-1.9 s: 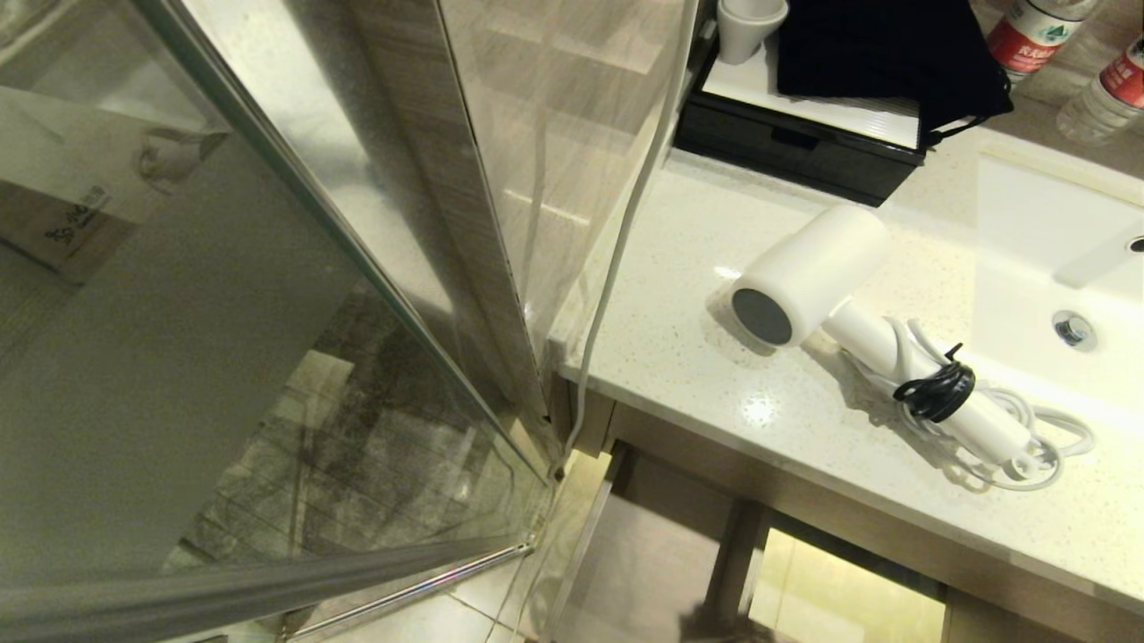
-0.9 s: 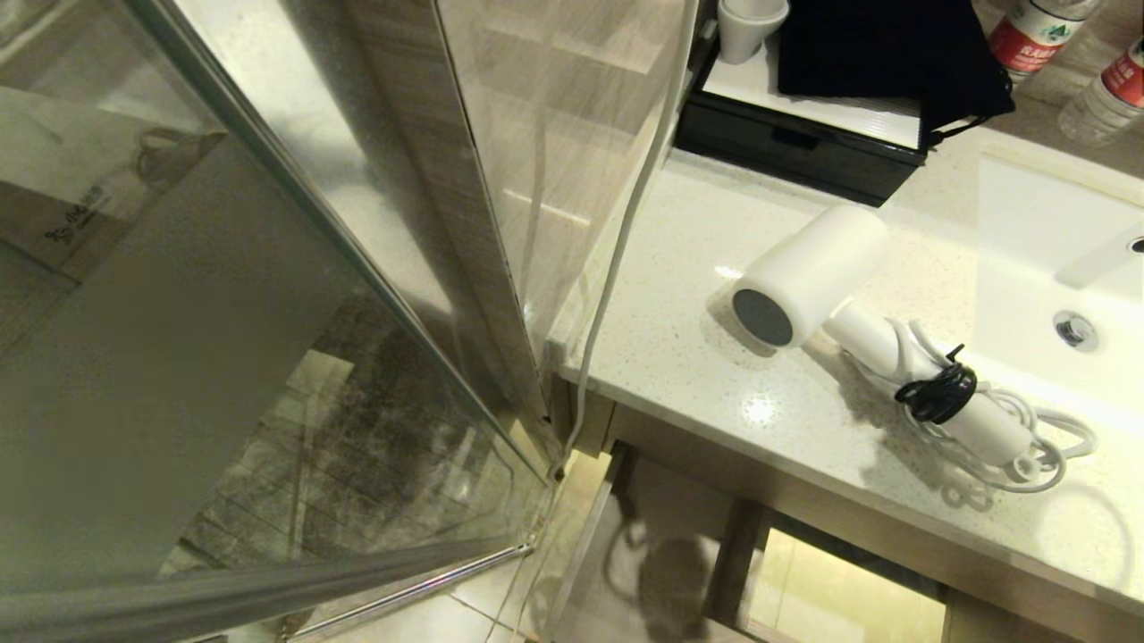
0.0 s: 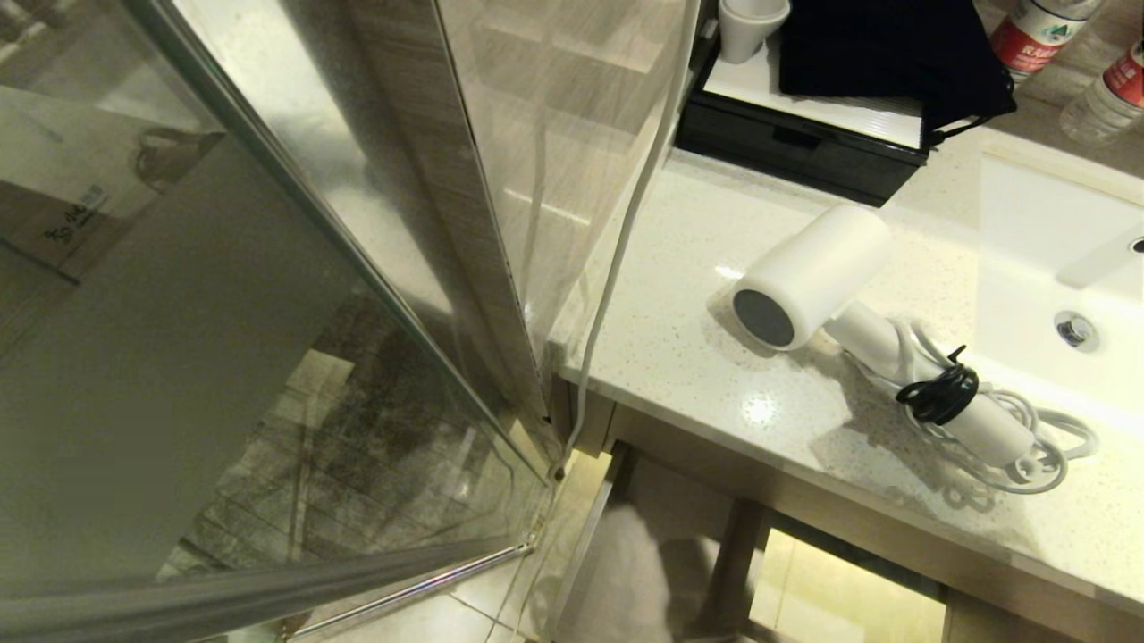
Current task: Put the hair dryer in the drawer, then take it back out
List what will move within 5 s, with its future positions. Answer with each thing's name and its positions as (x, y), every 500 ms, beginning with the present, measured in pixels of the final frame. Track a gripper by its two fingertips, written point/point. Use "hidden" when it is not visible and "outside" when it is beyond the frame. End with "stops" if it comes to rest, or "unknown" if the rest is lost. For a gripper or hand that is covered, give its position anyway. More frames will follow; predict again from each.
robot's right gripper: outside (1106, 453)/(1092, 358) (981, 438)/(977, 327) (911, 424)/(916, 320) (858, 403)/(871, 308) (836, 401)/(851, 310) (827, 400)/(844, 311) (821, 396)/(840, 310) (821, 399)/(843, 315) (846, 424)/(866, 333) (849, 430)/(872, 339)

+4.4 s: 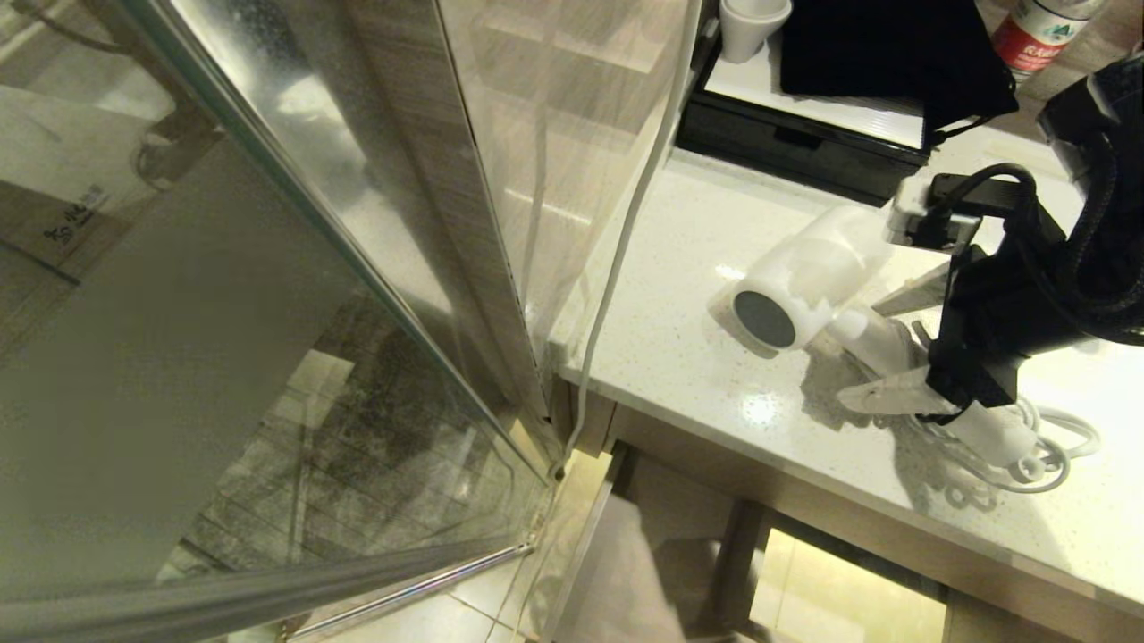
white hair dryer: (887, 339) (887, 339) (887, 339) (887, 338) (893, 328) (928, 330) (1000, 314) (1064, 296) (1100, 284) (1111, 292) (1118, 315)
light wooden drawer: (836, 611) (836, 611) (836, 611) (836, 611) (836, 611) (836, 611) (836, 611) (836, 607) (833, 599) (829, 576) (828, 549)
robot's right gripper: (838, 413)/(859, 324) (853, 439)/(872, 347) (830, 406)/(859, 321) (819, 399)/(846, 324) (817, 373)/(830, 337) (843, 365)/(860, 333) (896, 337)/(919, 308) (979, 335)/(1008, 311) (1039, 329)/(1072, 305) (1068, 344)/(1101, 319) (1091, 364)/(1123, 340)

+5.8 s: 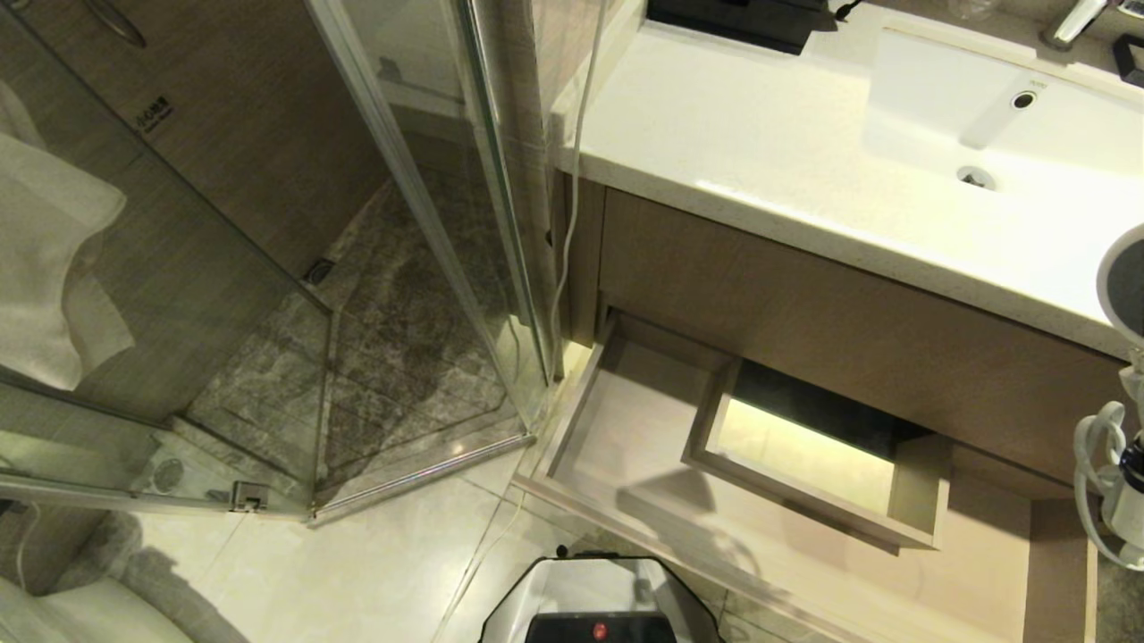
white hair dryer: (1126, 407) (1126, 419) (1128, 438) (1127, 451) (1127, 462) (1126, 475) (1125, 482) (1126, 492) (1124, 499) (1118, 504) (1082, 504)
light wooden drawer: (815, 498) (815, 495) (815, 495) (822, 493) (830, 491) (839, 489) (851, 486) (862, 491) (865, 508) stops
robot's right gripper: (1124, 373)/outside (1127, 390)/outside (1133, 415)/outside (1132, 422)/outside (1129, 441)/outside (1126, 462)/outside (1123, 468)/outside (1126, 476)/outside (1121, 484)/outside (1102, 512)/(1129, 481) (1058, 531)/(1080, 498)

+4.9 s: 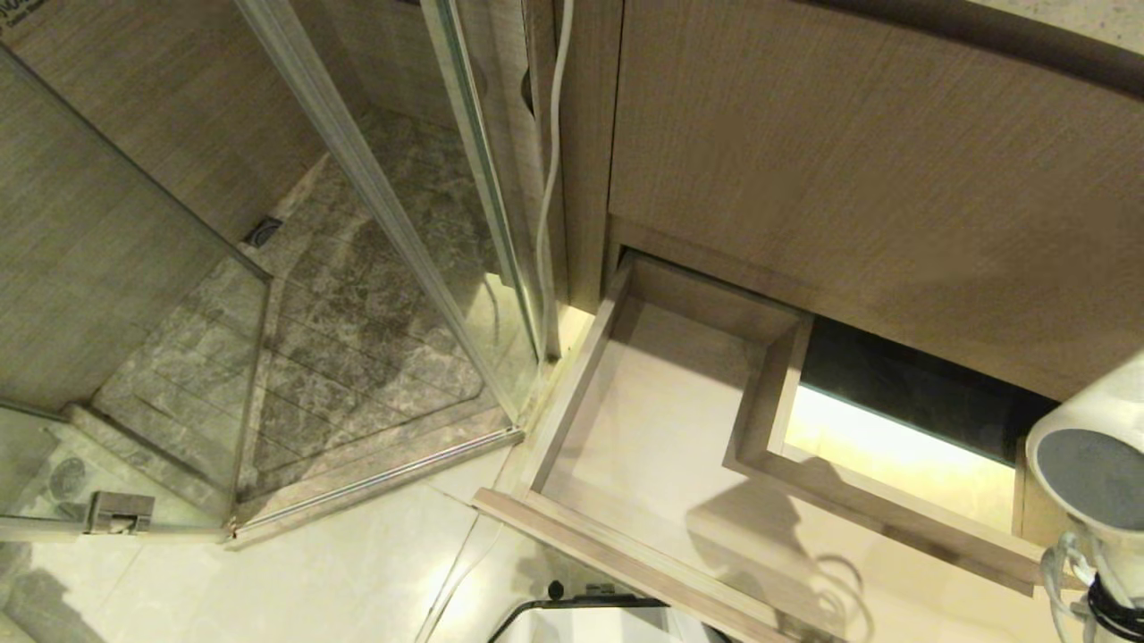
white hair dryer: (1105, 511) (1018, 486) (892, 486) (829, 489) (766, 493) (720, 499) (708, 513) (692, 519) (669, 513) stops
robot's right gripper: (1078, 531)/(1102, 498) (963, 517)/(981, 484) (857, 520)/(874, 490) (786, 529)/(800, 500) (727, 511)/(742, 486) (691, 509)/(708, 489) (672, 528)/(688, 508) (664, 532)/(681, 513) (650, 537)/(681, 502) (679, 517)/(723, 476) (786, 471)/(788, 470)

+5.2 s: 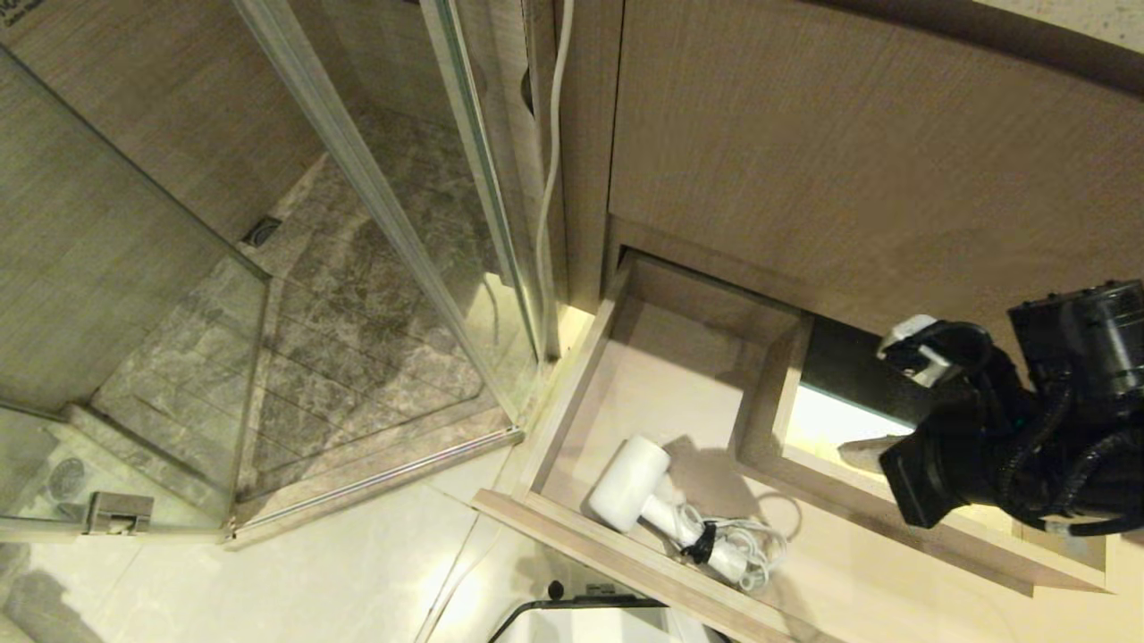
white hair dryer: (669, 513) (669, 513) (669, 513) (669, 513) (671, 513) (656, 512) (563, 515) (489, 533) stops
light wooden drawer: (865, 511) (865, 511) (865, 511) (865, 511) (867, 511) (854, 503) (771, 469) (682, 450) stops
robot's right gripper: (835, 467)/(836, 466) (932, 458)/(934, 457) (1002, 491)/(1005, 489) (1024, 490)/(1026, 489) (1025, 493)/(1027, 491) (1024, 498)/(1026, 496) (1022, 500)/(1024, 499) (1020, 506)/(1023, 505) (1050, 525)/(1052, 523) (1087, 558)/(1090, 557) (1109, 628)/(1111, 627)

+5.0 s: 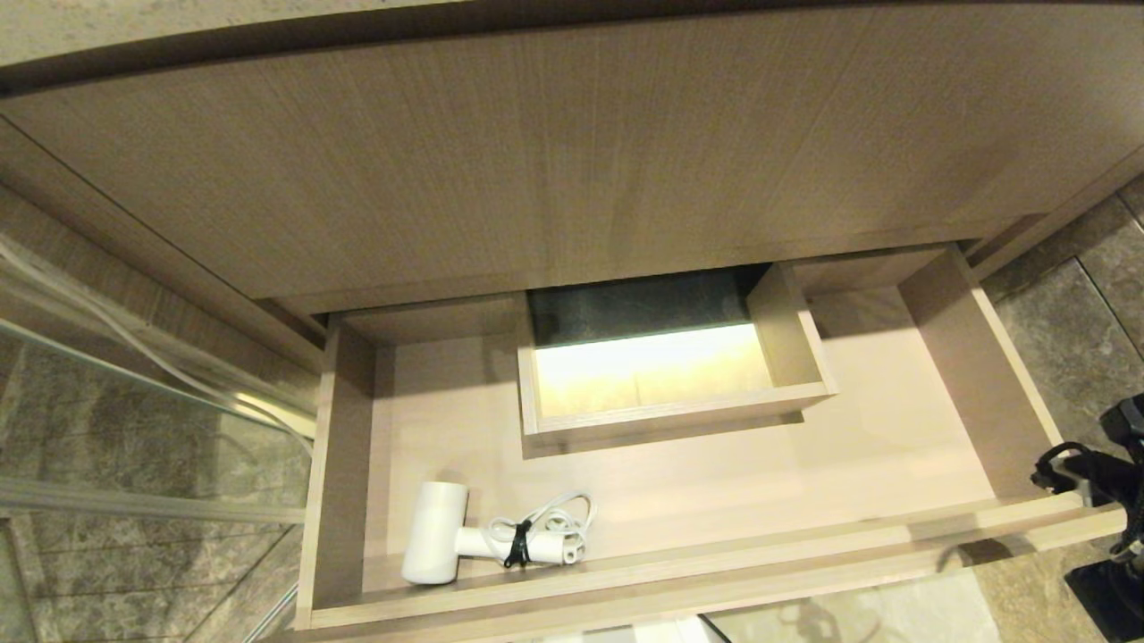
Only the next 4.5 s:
white hair dryer: (483, 538) (483, 538) (483, 534) (482, 503) (479, 366) hidden hidden hidden hidden hidden
light wooden drawer: (676, 454) (676, 454) (675, 451) (668, 423) (654, 340) (654, 305) stops
robot's right gripper: (1109, 628)/(1111, 627) (1090, 632)/(1092, 631) (1040, 593)/(1042, 592) (993, 523)/(995, 523) (950, 349)/(952, 349) (982, 397)/(984, 396) (1046, 472)/(1049, 471) (1080, 519)/(1083, 518) outside outside

